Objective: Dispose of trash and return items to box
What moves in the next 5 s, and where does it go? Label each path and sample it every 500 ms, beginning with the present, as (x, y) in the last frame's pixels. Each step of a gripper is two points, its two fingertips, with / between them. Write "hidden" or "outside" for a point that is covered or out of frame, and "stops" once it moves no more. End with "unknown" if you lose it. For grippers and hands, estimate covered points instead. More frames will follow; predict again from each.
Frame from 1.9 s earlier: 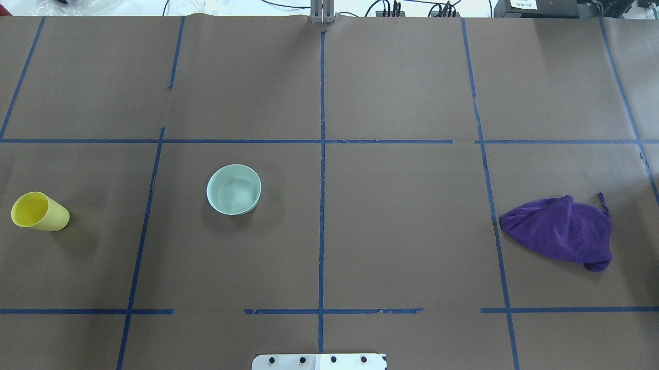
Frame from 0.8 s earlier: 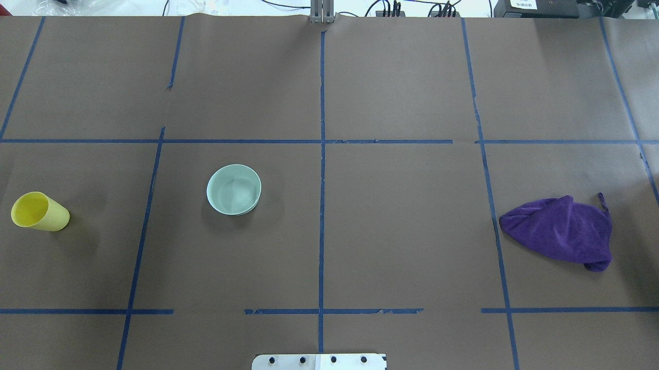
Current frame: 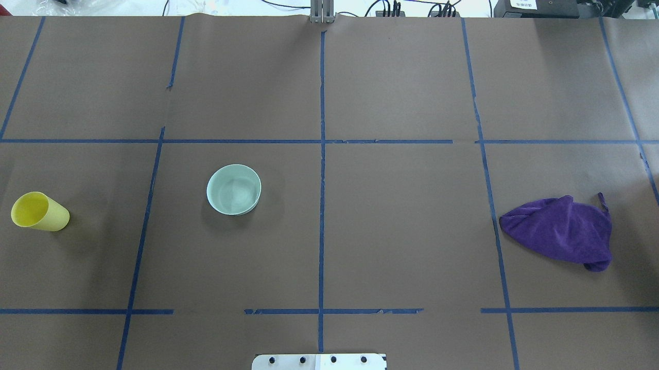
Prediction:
yellow plastic cup: (40, 212) (40, 212) (40, 212) (40, 211) (35, 208) (4, 208) hidden hidden hidden hidden hidden
robot's left gripper: outside outside/(21, 149) outside/(23, 188) (12, 198)/(31, 202) (20, 201)/(21, 201) outside outside outside outside outside outside

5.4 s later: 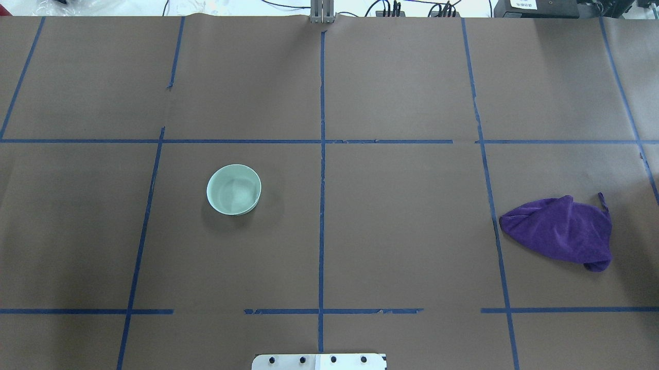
purple cloth: (562, 231) (562, 231) (562, 231) (562, 231) (562, 231) (561, 231) (574, 214) (593, 194) hidden hidden hidden
robot's left gripper: outside outside outside/(18, 112) outside/(24, 106) outside/(25, 105) outside/(25, 105) outside/(26, 104) outside/(26, 104) outside/(29, 106) (2, 96)/(36, 108) (9, 97)/(43, 108)
robot's right gripper: outside outside (589, 145)/(623, 135) (553, 185)/(589, 177) (546, 195)/(571, 189) (555, 195)/(557, 195) (571, 182)/(572, 182) outside outside outside outside

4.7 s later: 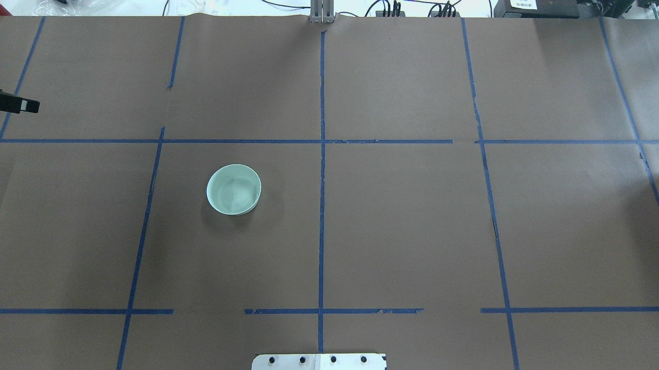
pale green bowl: (234, 189) (234, 189) (234, 189) (234, 189) (232, 188) (229, 186) (167, 164) (27, 148) hidden hidden hidden
robot's left gripper: (4, 96)/(38, 108) (26, 99)/(59, 108) (112, 128)/(147, 129) (188, 188)/(212, 183) (205, 196)/(222, 191) (209, 190)/(209, 190) (144, 165)/(145, 165) (3, 136)/(4, 136) outside outside outside

